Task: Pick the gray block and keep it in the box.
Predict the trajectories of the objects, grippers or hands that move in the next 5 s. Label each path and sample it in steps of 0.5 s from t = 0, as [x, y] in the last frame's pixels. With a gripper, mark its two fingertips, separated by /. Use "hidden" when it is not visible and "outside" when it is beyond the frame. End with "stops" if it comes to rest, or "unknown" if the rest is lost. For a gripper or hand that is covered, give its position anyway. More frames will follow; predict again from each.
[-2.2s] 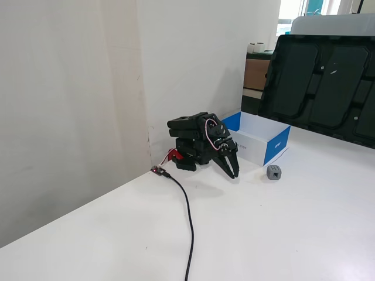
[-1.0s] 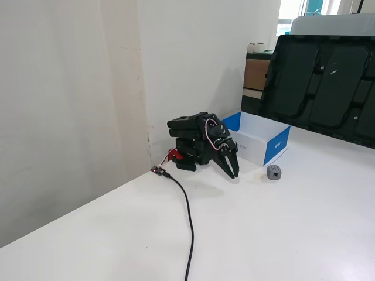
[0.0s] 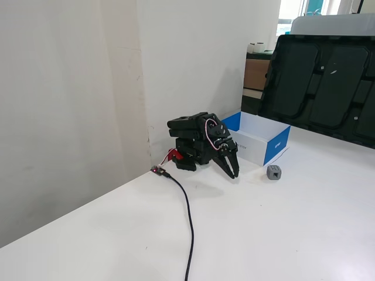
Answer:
gray block: [274, 172] [274, 172] [274, 172] [274, 172] [274, 172] [274, 172] [274, 172] [274, 172] [274, 172] [275, 170] [279, 159]
gripper: [236, 178]/[236, 178] [237, 177]/[237, 177] [243, 170]/[243, 170] [251, 157]/[251, 157] [258, 156]/[258, 156] [266, 161]/[266, 161] [268, 165]/[279, 163] [266, 167]/[281, 165] [266, 173]/[281, 172] [268, 175]/[277, 174] [278, 163]/[287, 162]

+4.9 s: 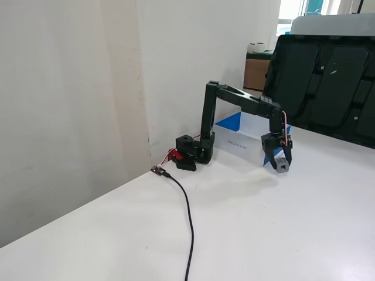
gray block: [281, 165] [271, 133] [264, 113] [267, 142] stops
gripper: [275, 169]/[284, 168] [278, 128]/[286, 125] [255, 113]/[261, 110] [254, 120]/[262, 116] [266, 118]/[266, 118] [263, 144]/[263, 144] [246, 171]/[246, 171] [242, 177]/[242, 177] [242, 176]/[242, 176] stops

